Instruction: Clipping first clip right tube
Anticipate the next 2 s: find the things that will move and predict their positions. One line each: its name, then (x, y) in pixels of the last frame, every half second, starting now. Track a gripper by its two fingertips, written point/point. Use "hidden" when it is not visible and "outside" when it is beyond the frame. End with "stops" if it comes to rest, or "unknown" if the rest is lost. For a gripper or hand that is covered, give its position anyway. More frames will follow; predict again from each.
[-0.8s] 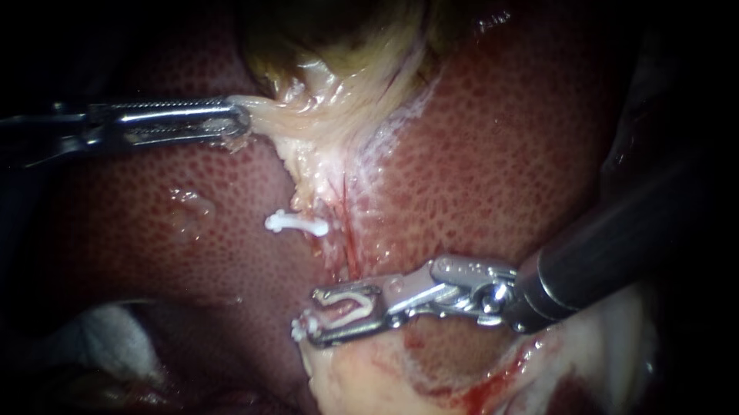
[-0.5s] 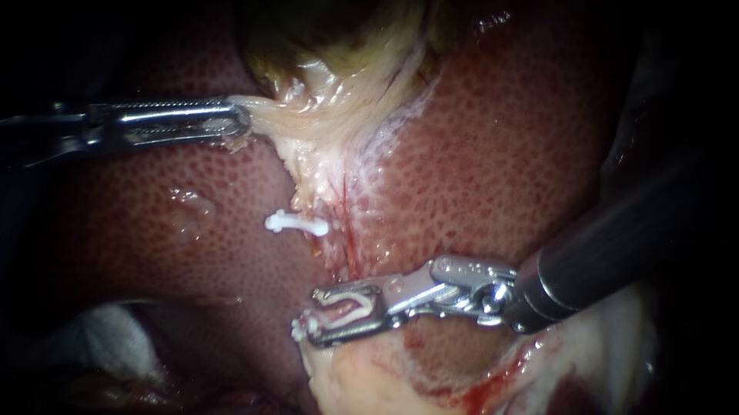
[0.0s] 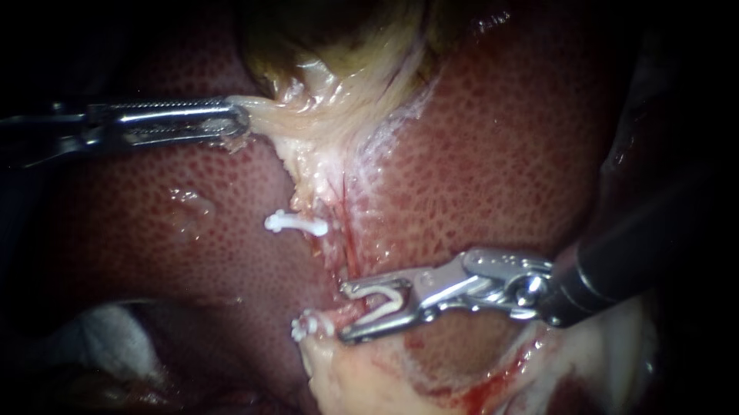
white surgical clip: (375, 304) (368, 302) (361, 300) (353, 297) (346, 302)
right gripper: (342, 287)/(341, 337) (337, 283)/(334, 332) (332, 279)/(327, 328) (327, 276)/(320, 324) (318, 291)/(312, 323)

